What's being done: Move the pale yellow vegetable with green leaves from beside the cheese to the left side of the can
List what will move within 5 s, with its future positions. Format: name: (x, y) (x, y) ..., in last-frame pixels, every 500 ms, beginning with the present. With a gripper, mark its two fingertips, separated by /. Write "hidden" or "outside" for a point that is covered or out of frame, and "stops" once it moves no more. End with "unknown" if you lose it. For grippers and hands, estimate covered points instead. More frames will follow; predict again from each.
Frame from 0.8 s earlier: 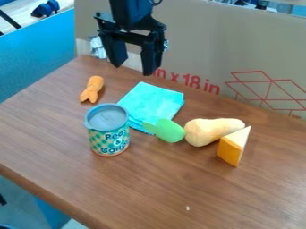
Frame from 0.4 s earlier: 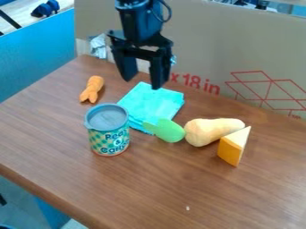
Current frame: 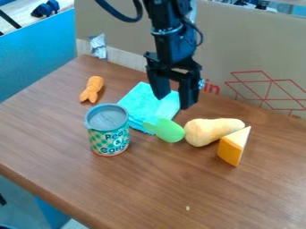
pale yellow plush carrot with green leaves: (197, 131) (197, 130) (197, 129) (196, 126) (192, 119) (140, 69) (70, 70) (12, 84) (19, 104) (36, 113) (39, 114)
black robot gripper: (160, 99)/(185, 109) (170, 111)/(192, 122) (180, 123)/(199, 134) (187, 131)/(204, 143) (184, 126)/(200, 139) (140, 77)/(159, 85) (73, 76)/(96, 79) (11, 91)/(30, 92) (19, 109)/(40, 108) (35, 117)/(59, 116) (33, 118)/(63, 115)

